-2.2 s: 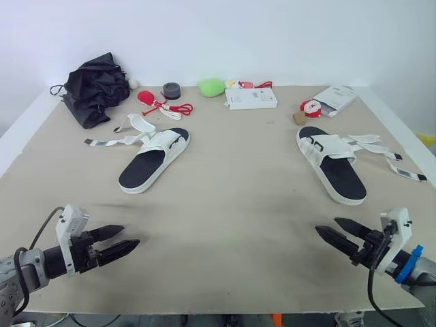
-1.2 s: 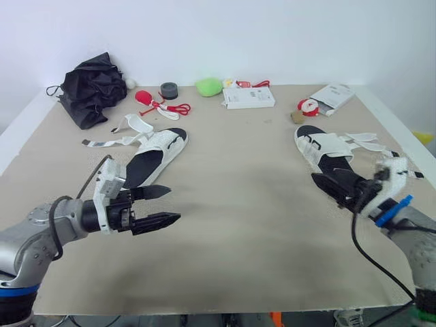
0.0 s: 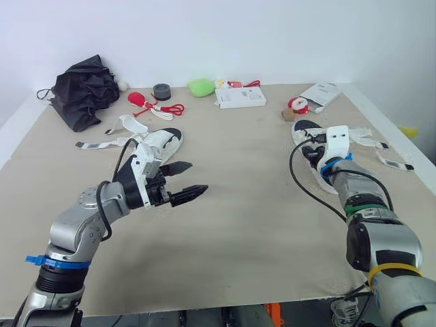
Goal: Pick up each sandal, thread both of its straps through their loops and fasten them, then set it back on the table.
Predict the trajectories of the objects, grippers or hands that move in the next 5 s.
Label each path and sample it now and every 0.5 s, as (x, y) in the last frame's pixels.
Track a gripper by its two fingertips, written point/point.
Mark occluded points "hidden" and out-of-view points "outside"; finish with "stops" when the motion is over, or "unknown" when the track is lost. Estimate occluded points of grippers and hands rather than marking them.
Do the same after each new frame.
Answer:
white and black strap sandal: (324, 157) (296, 173) (268, 189) (240, 206) (238, 203) (236, 201) (236, 200) (236, 200) (238, 200) (241, 200) (242, 200)
left gripper: (193, 164)/(208, 186) (191, 176)/(201, 193) (188, 188)/(193, 200) (186, 200)/(186, 206) (191, 201)/(192, 206) (195, 201)/(197, 205) (195, 202)/(196, 206) (195, 206)/(195, 210) (198, 206)/(198, 210) (202, 205)/(202, 210) (203, 205)/(203, 210)
right gripper: (302, 149)/(310, 144) (279, 173)/(286, 168) (255, 198)/(263, 191) (232, 223)/(239, 215) (232, 221)/(238, 213) (232, 218)/(238, 211) (232, 217)/(237, 209) (232, 218)/(238, 208) (245, 216)/(246, 196) (244, 190)/(244, 176) (227, 176)/(233, 168)

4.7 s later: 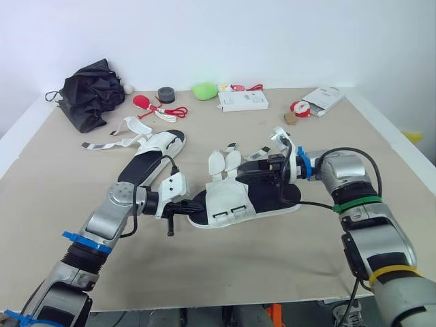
right gripper: (235, 178)/(237, 168) (222, 172)/(230, 165) (214, 154)/(224, 151) (214, 135)/(221, 138) (219, 131)/(223, 134) (222, 131)/(225, 129) (220, 171)/(220, 173) (223, 171)/(223, 175) (227, 170)/(228, 175) (232, 164)/(234, 185) (258, 164)/(254, 195)

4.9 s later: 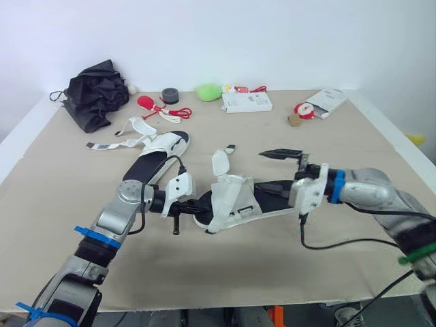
right gripper: (258, 154)/(253, 186) (259, 202)/(255, 232) (231, 227)/(215, 245) (216, 222)/(201, 235) (210, 224)/(199, 233) (208, 229)/(202, 234) (221, 227)/(218, 231) (250, 199)/(248, 203) (248, 198)/(246, 201) (246, 196)/(245, 199) (246, 193)/(245, 197)

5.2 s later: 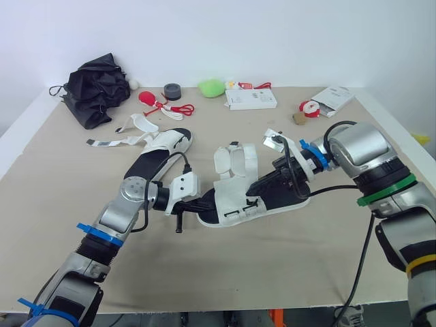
right gripper: (247, 192)/(246, 196) (247, 199)/(246, 202) (241, 200)/(240, 203) (240, 193)/(239, 197) (241, 190)/(240, 193) (236, 190)/(234, 194) (231, 191)/(229, 195) (224, 194)/(222, 198) (222, 193)/(220, 196) (241, 183)/(238, 186) (246, 186)/(244, 189)

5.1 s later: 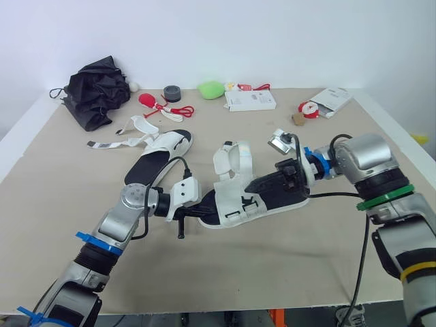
right gripper: (246, 187)/(244, 191) (249, 187)/(247, 190) (249, 189)/(247, 193) (248, 185)/(246, 189) (246, 178)/(244, 181) (249, 193)/(248, 196) (251, 200)/(249, 203) (247, 187)/(245, 189) (248, 190)/(246, 193) (249, 193)/(247, 196) (249, 194)/(247, 197)

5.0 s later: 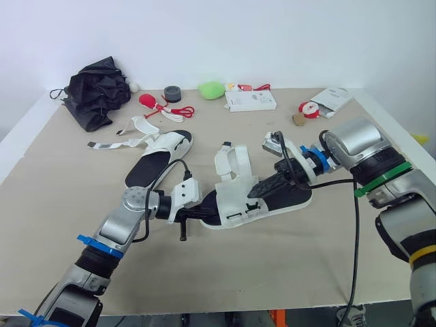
white and black strap sandal: (255, 198) (255, 199) (258, 204) (263, 209) stops
right gripper: (249, 194)/(247, 197) (250, 201)/(248, 204) (254, 210)/(252, 213) (259, 211)/(258, 220) (261, 207)/(260, 227) (255, 199)/(254, 213) (247, 190)/(244, 195) (249, 205)/(247, 209) (255, 193)/(256, 208) (270, 219)/(270, 244) (264, 226)/(258, 249)

